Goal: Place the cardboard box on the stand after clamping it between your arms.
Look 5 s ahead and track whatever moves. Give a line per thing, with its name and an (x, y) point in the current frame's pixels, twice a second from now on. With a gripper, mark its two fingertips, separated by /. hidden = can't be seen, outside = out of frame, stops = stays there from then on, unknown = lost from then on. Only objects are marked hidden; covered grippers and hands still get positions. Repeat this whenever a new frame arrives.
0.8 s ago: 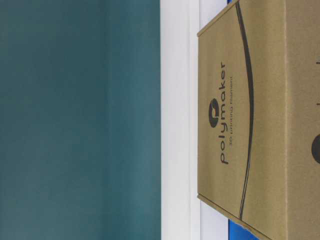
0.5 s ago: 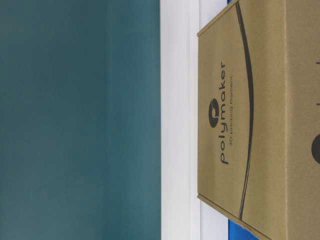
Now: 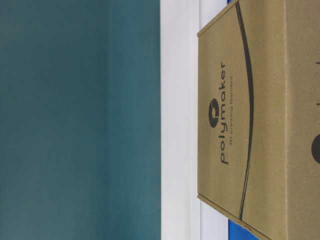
brown cardboard box: (265, 118) (265, 118) (265, 118) (265, 118) (265, 119) (265, 119) (252, 121) (169, 119) (152, 114) (139, 108) (128, 104)
left gripper: outside outside outside (245, 233)/(248, 239) (245, 219)/(249, 223) (245, 216)/(249, 220) (222, 219)/(226, 222) (128, 221)/(132, 225) (122, 217)/(126, 223) (122, 212)/(125, 220) (121, 206)/(124, 216)
right gripper: outside outside outside outside (245, 21)/(248, 17) (245, 21)/(248, 17) (228, 23)/(231, 19) (154, 24)/(157, 19) (138, 24)/(141, 18) (126, 23)/(129, 16) (118, 23)/(121, 15)

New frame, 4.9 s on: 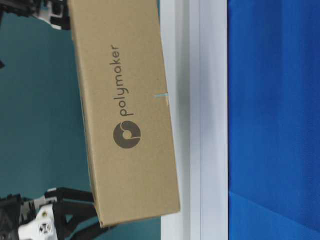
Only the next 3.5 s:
brown cardboard box: (127, 104) (130, 105) (132, 107) (135, 111) (138, 116) (146, 118) (155, 117) (159, 117)
left gripper: (122, 208)/(125, 218) (118, 196)/(120, 203) (114, 184)/(116, 189) (125, 187)/(127, 191) (134, 190)/(136, 193) (137, 190)/(139, 194) (144, 188)/(146, 191) (148, 187)/(150, 190)
right gripper: (115, 23)/(118, 14) (135, 26)/(139, 17) (155, 28)/(159, 20) (149, 39)/(153, 33) (146, 48)/(149, 43) (157, 49)/(160, 44) (168, 49)/(171, 44) (170, 49)/(172, 44)

